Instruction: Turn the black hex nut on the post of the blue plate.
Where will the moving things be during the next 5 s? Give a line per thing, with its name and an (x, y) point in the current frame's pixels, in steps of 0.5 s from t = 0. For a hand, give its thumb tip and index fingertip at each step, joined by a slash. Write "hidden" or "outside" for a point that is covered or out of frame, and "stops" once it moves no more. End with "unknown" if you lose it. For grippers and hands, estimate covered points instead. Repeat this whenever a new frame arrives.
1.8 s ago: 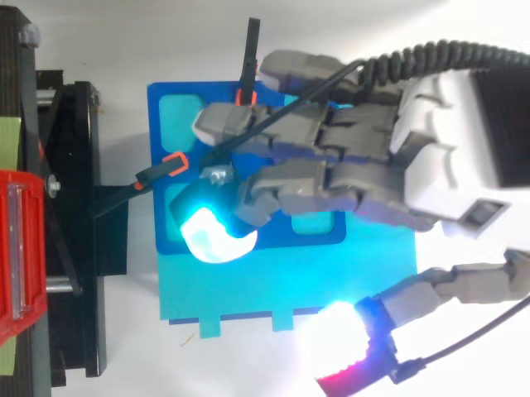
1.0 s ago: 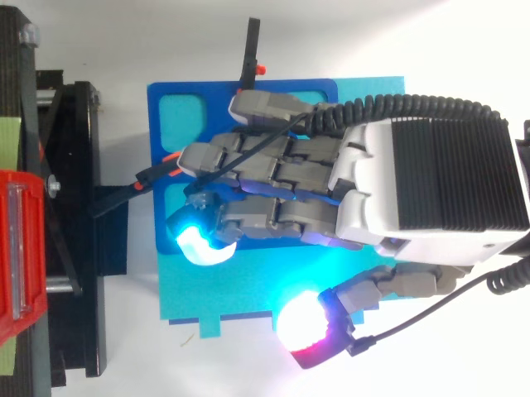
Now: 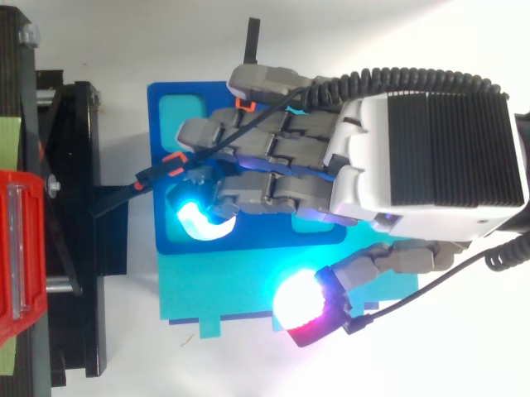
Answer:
robot hand with glowing fingertips: (292, 304)/(203, 224) (286, 291)/(198, 212) (278, 280)/(194, 203) (267, 276)/(185, 203) (261, 273)/(177, 202) (265, 269)/(179, 196) (273, 256)/(187, 186) (280, 244)/(195, 175) (286, 227)/(202, 159) (291, 207)/(206, 136) (301, 200)/(216, 129)

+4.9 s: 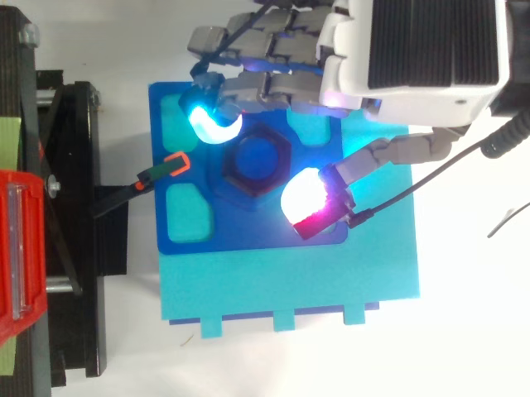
robot hand with glowing fingertips: (298, 199)/(213, 129) (314, 203)/(226, 131) (334, 200)/(246, 128) (358, 194)/(269, 120) (362, 209)/(272, 128) (338, 237)/(236, 146) (316, 244)/(203, 169) (301, 234)/(184, 191) (294, 233)/(185, 191) (289, 231)/(185, 189) (289, 232)/(188, 181)

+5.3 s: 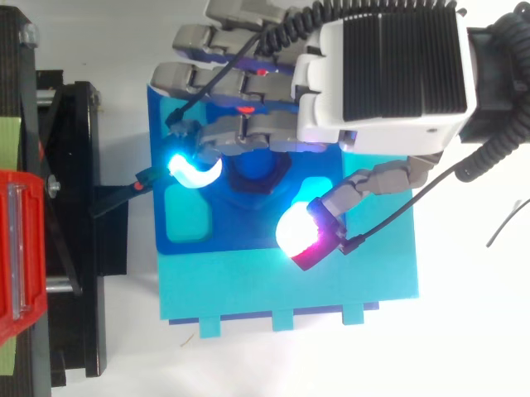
robot hand with glowing fingertips: (292, 233)/(193, 175) (295, 228)/(197, 163) (304, 213)/(203, 146) (316, 208)/(211, 138) (333, 207)/(227, 129) (353, 204)/(245, 124) (364, 203)/(257, 122) (386, 202)/(287, 122) (387, 224)/(290, 144) (402, 235)/(289, 139) (341, 243)/(221, 163)

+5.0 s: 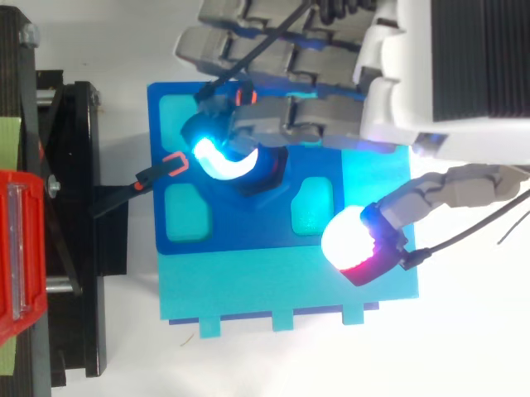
robot hand with glowing fingertips: (341, 243)/(221, 163) (317, 219)/(197, 168) (302, 202)/(183, 167) (298, 197)/(184, 160) (298, 204)/(192, 154) (311, 201)/(200, 148) (321, 197)/(209, 138) (331, 193)/(219, 128) (342, 189)/(229, 120) (354, 189)/(240, 117) (367, 187)/(254, 115)

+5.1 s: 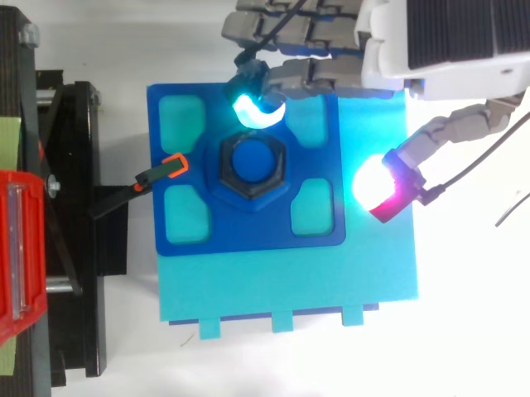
robot hand with glowing fingertips: (369, 186)/(257, 115) (409, 202)/(306, 130) (416, 217)/(309, 132) (392, 227)/(273, 135) (345, 238)/(230, 155) (318, 237)/(207, 161) (322, 224)/(216, 149) (319, 227)/(213, 150) (314, 240)/(208, 162) (311, 245)/(204, 167) (309, 244)/(202, 166)

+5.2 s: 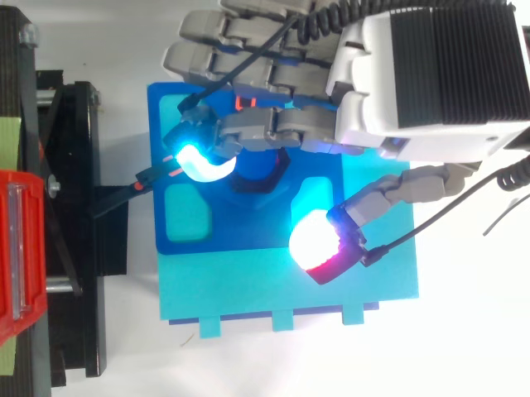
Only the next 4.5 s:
robot hand with glowing fingertips: (308, 244)/(201, 166) (303, 233)/(198, 148) (296, 226)/(194, 136) (288, 238)/(186, 153) (280, 251)/(178, 169) (285, 241)/(183, 168) (291, 225)/(188, 167) (286, 223)/(186, 168) (282, 229)/(181, 172) (289, 233)/(188, 179)

